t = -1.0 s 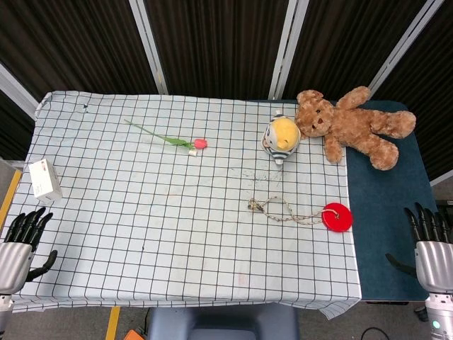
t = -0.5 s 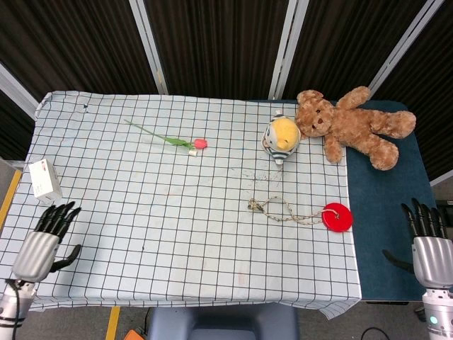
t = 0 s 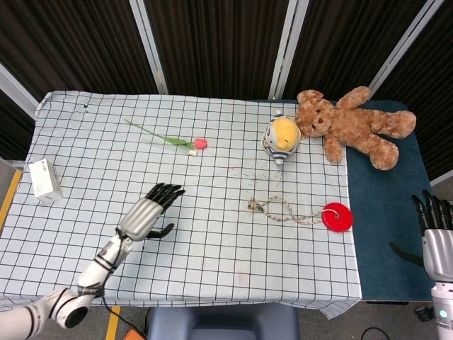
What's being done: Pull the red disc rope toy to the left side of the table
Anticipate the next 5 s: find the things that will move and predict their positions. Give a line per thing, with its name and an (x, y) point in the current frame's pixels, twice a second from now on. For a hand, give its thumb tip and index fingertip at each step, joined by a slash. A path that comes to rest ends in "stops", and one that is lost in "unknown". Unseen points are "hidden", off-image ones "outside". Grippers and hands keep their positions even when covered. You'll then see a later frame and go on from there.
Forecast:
red disc with rope: (320, 215) (320, 215) (320, 215) (320, 215) (319, 216) (318, 217) (318, 217) (308, 217) (225, 209) (133, 204) (95, 207)
left robot hand: (173, 225)/(185, 191) (234, 222)/(251, 192) (251, 223)/(268, 195) (245, 223)/(262, 195) (244, 224)/(261, 196) (238, 225)/(256, 199) (237, 223)/(245, 210) (233, 217)/(238, 207) (150, 200)/(152, 189) (56, 194)/(57, 182) (28, 198)/(27, 187)
right robot hand: (390, 243)/(412, 195) (395, 242)/(420, 195) (399, 243)/(425, 196) (401, 243)/(427, 196) (399, 243)/(426, 196) (398, 242)/(425, 196) (397, 242)/(424, 196) (398, 241)/(425, 195) (393, 240)/(418, 194) (388, 240)/(412, 193) (386, 241)/(409, 195)

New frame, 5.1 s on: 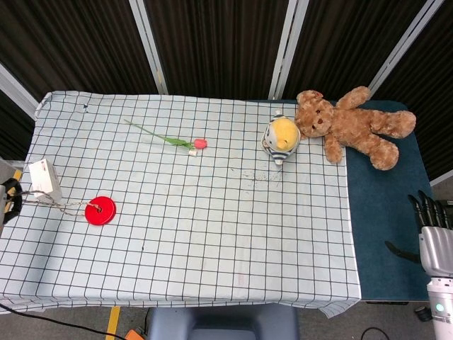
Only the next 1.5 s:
red disc with rope: (85, 208) (95, 210) stops
left robot hand: (21, 199)/(19, 188) (83, 203)/(86, 189) (80, 219)/(81, 194) (53, 238)/(48, 200)

